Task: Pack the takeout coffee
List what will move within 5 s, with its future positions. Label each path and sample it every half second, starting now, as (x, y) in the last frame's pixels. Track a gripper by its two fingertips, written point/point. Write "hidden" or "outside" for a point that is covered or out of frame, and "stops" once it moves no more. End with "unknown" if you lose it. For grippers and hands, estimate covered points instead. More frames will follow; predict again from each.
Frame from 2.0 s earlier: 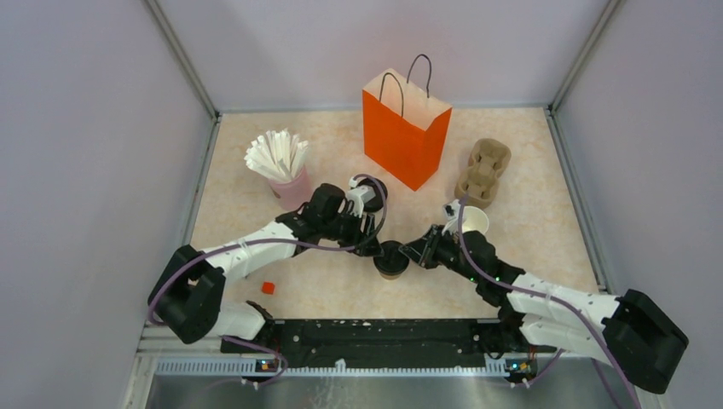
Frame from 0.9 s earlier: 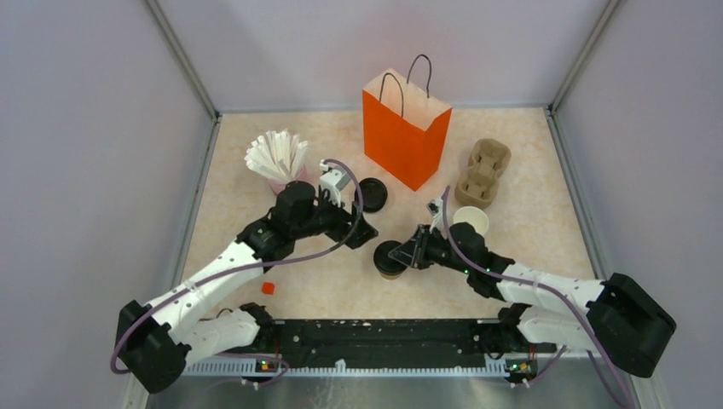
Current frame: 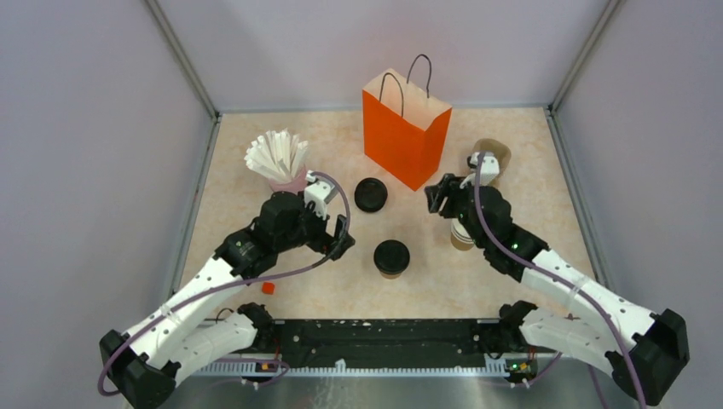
brown cardboard cup carrier: (482, 172) (482, 172) (482, 172) (482, 172) (482, 172) (482, 172) (482, 172) (482, 171) (480, 167) (481, 155) (481, 140)
robot's left gripper: (328, 223)/(354, 240) (324, 226)/(349, 245) (327, 230)/(350, 250) (327, 230)/(350, 250) (326, 229)/(350, 249) (325, 228)/(349, 248) (325, 228)/(349, 248) (325, 229)/(349, 248) (323, 228)/(348, 246) (320, 207)/(349, 217) (326, 119)/(360, 118)
robot's right gripper: (428, 187)/(445, 187) (466, 163)/(487, 170) (474, 166)/(489, 172) (475, 160)/(491, 167) (479, 161)/(495, 167) (476, 163)/(493, 170) (478, 165)/(491, 170) (478, 167)/(490, 172) (478, 164)/(487, 167) (479, 155)/(489, 157) (478, 136)/(488, 138)

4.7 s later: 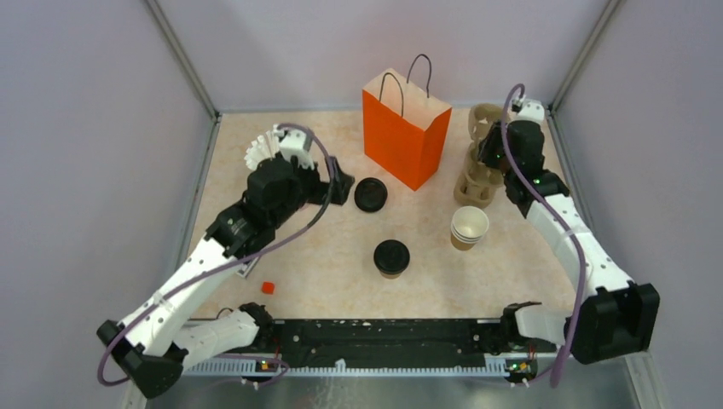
orange paper bag: (406, 129) (406, 129) (406, 129) (406, 129) (406, 129) (407, 131) (418, 139) stops
brown cardboard cup carrier: (485, 145) (479, 137) (481, 136) (484, 135) (486, 130) (475, 102) (442, 88) (438, 75) (433, 82) (430, 101) (425, 107)
robot's left gripper: (320, 174)/(352, 178) (327, 111)/(359, 107) (346, 99)/(369, 85) (356, 96)/(369, 80) (367, 98)/(380, 85) (378, 99)/(382, 96) (393, 104)/(398, 101) (391, 106)/(397, 103) (384, 105)/(393, 100) (372, 101)/(384, 94) (368, 103)/(380, 96)
robot's right gripper: (483, 144)/(494, 147) (473, 140)/(483, 140) (479, 136)/(489, 137) (482, 136)/(492, 136) (484, 132)/(495, 132) (475, 99)/(485, 98) (439, 88)/(449, 87) (432, 76)/(442, 74) (428, 84)/(438, 80) (426, 104)/(435, 100) (419, 116)/(428, 111)

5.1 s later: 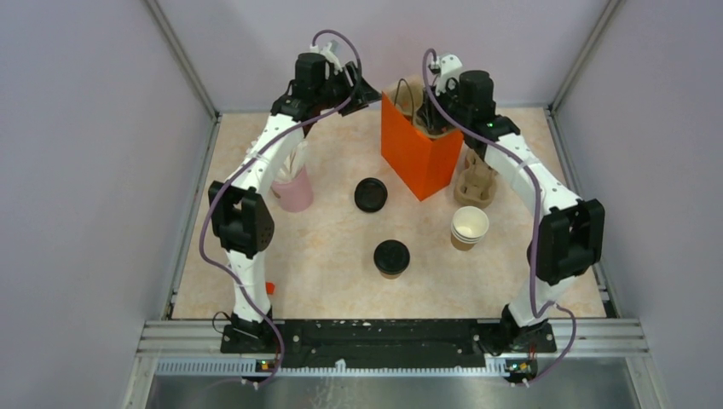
brown cardboard cup carrier: (424, 107) (418, 103) (417, 97) (416, 102) (420, 105) (425, 109) (429, 115) (429, 119) (428, 121) hidden hidden
robot's left gripper: (367, 103)/(380, 96) (367, 109)/(380, 101) (368, 112)/(380, 105) (366, 116)/(379, 108) (365, 116)/(378, 108) (364, 116)/(378, 108) (363, 116)/(377, 108) (363, 116)/(377, 107) (361, 116)/(376, 107) (361, 119)/(376, 110) (355, 118)/(378, 107)
robot's right gripper: (418, 113)/(426, 108) (412, 108)/(421, 104) (413, 95)/(423, 92) (414, 111)/(423, 107) (415, 118)/(423, 114) (420, 113)/(429, 110) (423, 120)/(432, 116) (422, 130)/(431, 126) (420, 135)/(430, 131) (424, 105)/(438, 102) (444, 82)/(462, 82)

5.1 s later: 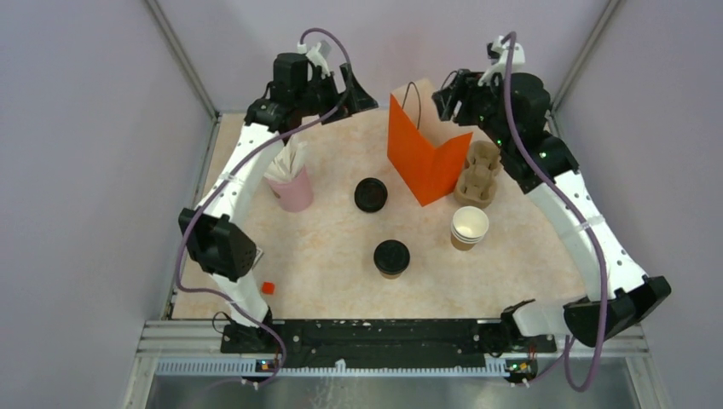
orange paper bag: (428, 142) (428, 142) (428, 142) (428, 142) (428, 142) (427, 142) (424, 132) (419, 105) (400, 119) (373, 155) (350, 172)
robot's left gripper: (352, 113)/(376, 104) (306, 126)/(337, 120) (303, 141)/(335, 140) (307, 146)/(338, 146) (307, 145)/(339, 146) (308, 142)/(340, 143) (301, 138)/(334, 139) (287, 127)/(323, 125) (275, 123)/(311, 118) (254, 128)/(291, 119) (236, 138)/(275, 127)
robot's right gripper: (433, 95)/(456, 94) (387, 170)/(418, 155) (439, 95)/(478, 111) (448, 131)/(462, 145) (449, 131)/(460, 147) (449, 140)/(453, 145) (449, 137)/(449, 138) (446, 109)/(447, 110) (445, 109)/(445, 109) (415, 157)/(415, 157) (387, 172)/(387, 172)

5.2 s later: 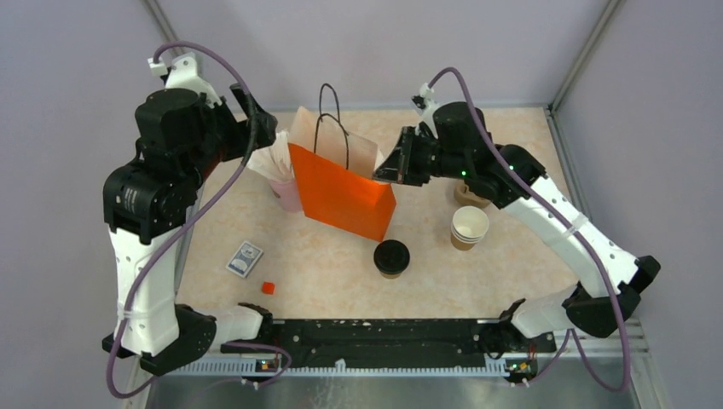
orange paper bag: (341, 175) (321, 211) (337, 223) (352, 235) (358, 238) stops
coffee cup with black lid: (391, 259) (393, 259) (406, 259) (420, 260) stops
robot's left gripper: (234, 132)/(272, 119) (219, 135)/(256, 122) (243, 149)/(280, 140) (276, 178)/(309, 174) (292, 209)/(320, 206) (314, 208)/(321, 208) (306, 196)/(329, 198) (282, 182)/(316, 183) (269, 177)/(305, 178) stops
robot's right gripper: (373, 175)/(374, 176) (356, 207)/(356, 207) (380, 221)/(381, 221) (397, 219)/(405, 218) (404, 187)/(437, 185) (418, 203)/(446, 204) (422, 239)/(453, 243) (417, 249)/(450, 255) (409, 247)/(441, 253) (412, 241)/(444, 247) (415, 245)/(448, 249)

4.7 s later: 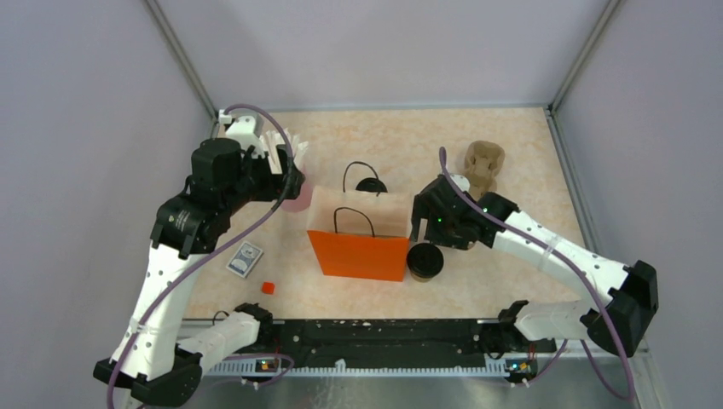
coffee cup with black lid: (425, 262) (425, 262) (425, 262) (425, 262) (425, 262) (425, 262) (433, 262) (439, 264) (444, 269) (443, 267) (436, 249)
robot's left gripper: (266, 176)/(302, 176) (264, 175)/(301, 175) (264, 175)/(301, 175) (264, 175)/(300, 175) (264, 176)/(300, 176) (263, 176)/(300, 176) (263, 176)/(300, 176) (266, 174)/(302, 174) (273, 178)/(308, 177) (277, 180)/(311, 181) (282, 196)/(308, 197)
robot's right gripper: (411, 237)/(444, 242) (414, 249)/(446, 252) (412, 249)/(445, 250) (410, 253)/(443, 252) (410, 254)/(443, 251) (409, 256)/(442, 253) (418, 256)/(447, 253) (428, 261)/(458, 259) (429, 264)/(462, 262) (432, 266)/(461, 264) (424, 237)/(454, 235)

